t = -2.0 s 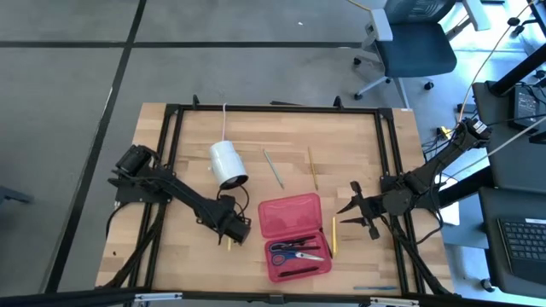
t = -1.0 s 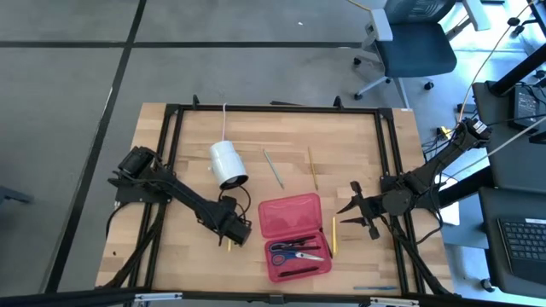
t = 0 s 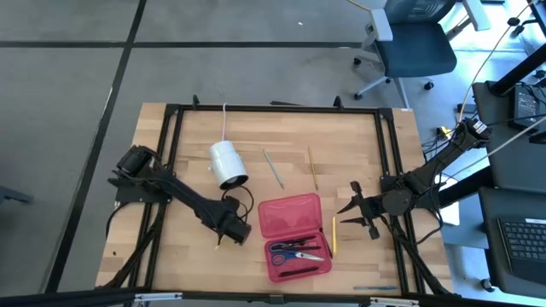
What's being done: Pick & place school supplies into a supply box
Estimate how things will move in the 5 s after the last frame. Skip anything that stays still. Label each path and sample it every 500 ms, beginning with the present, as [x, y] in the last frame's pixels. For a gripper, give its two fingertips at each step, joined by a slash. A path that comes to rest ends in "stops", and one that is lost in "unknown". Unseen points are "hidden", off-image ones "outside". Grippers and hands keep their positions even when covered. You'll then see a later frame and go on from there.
yellow pen: [226, 233] [260, 239] [291, 248] [298, 255] [299, 256] [300, 259] [301, 264] stops
robot's left gripper: [229, 224]/[230, 225] [262, 231]/[262, 232] [299, 244]/[299, 245] [309, 254]/[309, 255] [307, 253]/[308, 255] [310, 250]/[310, 253] [309, 243]/[309, 249] [306, 242]/[305, 249] [310, 237]/[309, 244] [307, 235]/[306, 242] [269, 214]/[268, 220]

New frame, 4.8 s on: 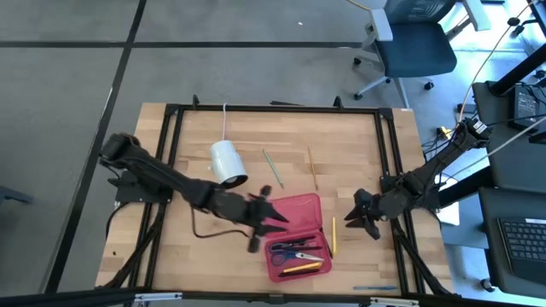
robot's left gripper: [289, 223]/[288, 229] [238, 202]/[237, 208] [220, 199]/[218, 206] [222, 205]/[219, 211] stops
robot's right gripper: [346, 226]/[345, 221] [344, 195]/[346, 189] [336, 173]/[341, 169] [316, 163]/[321, 160] [315, 164]/[320, 162] [312, 172]/[317, 169] [317, 174]/[321, 170] [319, 178]/[321, 173] [325, 182]/[328, 177] [330, 188]/[333, 183] [330, 186]/[331, 184]

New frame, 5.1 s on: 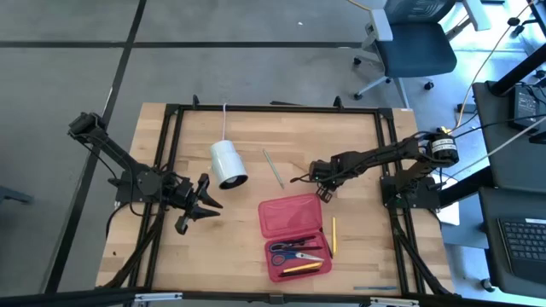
yellow wooden pencil: [310, 174] [308, 173] [309, 172] [312, 168] [316, 165] [322, 159] [329, 173] [331, 197] [317, 235] [299, 272] [300, 272]
robot's right gripper: [330, 185]/[331, 184] [330, 185]/[331, 184] [330, 184]/[331, 184] [329, 184]/[330, 183] [339, 182]/[340, 181] [339, 173]/[340, 173] [332, 176]/[333, 175] [326, 191]/[326, 190] [322, 237]/[321, 235] [325, 267]/[324, 266] [332, 277]/[332, 276]

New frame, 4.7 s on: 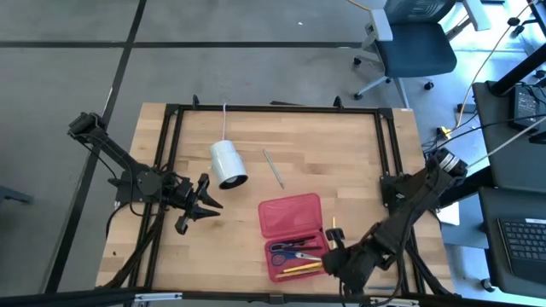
yellow wooden pencil: [299, 272] [301, 273] [299, 266] [295, 247] [295, 246] stops
robot's right gripper: [327, 270]/[327, 269] [333, 280]/[333, 278] [322, 268]/[322, 267] [324, 255]/[324, 254] [322, 255]/[322, 252] [321, 252]/[321, 247] [320, 247]/[321, 242] [319, 248]/[321, 243] [319, 248]/[320, 243] [315, 251]/[316, 247] [315, 252]/[317, 248]

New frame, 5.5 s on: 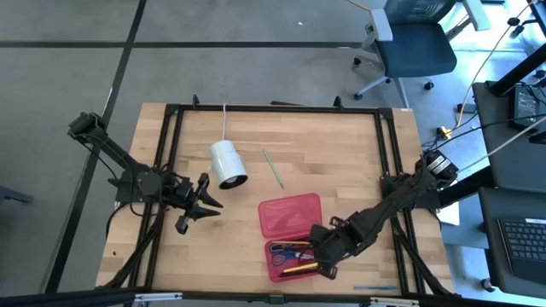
yellow marker: [334, 235] [334, 235] [334, 235] [334, 236] [339, 236] [344, 237] [341, 240] [315, 253] [304, 261] stops
robot's right gripper: [321, 256]/[323, 252] [342, 253]/[345, 248] [339, 247]/[346, 238] [333, 239]/[342, 234] [334, 240]/[341, 236] [342, 239]/[344, 237] [355, 235]/[356, 233] [314, 259]/[314, 257] [306, 264]/[305, 261] [306, 261]/[305, 259] [307, 260]/[306, 255]

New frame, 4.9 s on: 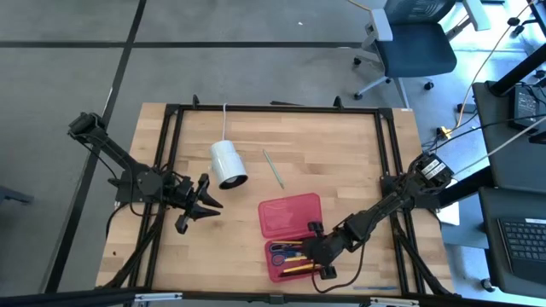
robot's left gripper: [223, 208]/[220, 213] [223, 208]/[221, 213] [223, 208]/[221, 213] [223, 206]/[222, 211] [226, 195]/[223, 205] [225, 200]/[219, 213] [226, 195]/[222, 207] [244, 170]/[244, 182] [266, 150]/[265, 161] [273, 150]/[271, 158] [272, 163]/[269, 168]
robot's right gripper: [307, 260]/[306, 256] [306, 266]/[304, 260] [308, 258]/[306, 251] [316, 211]/[316, 204] [320, 201]/[319, 194] [318, 188]/[318, 181] stops

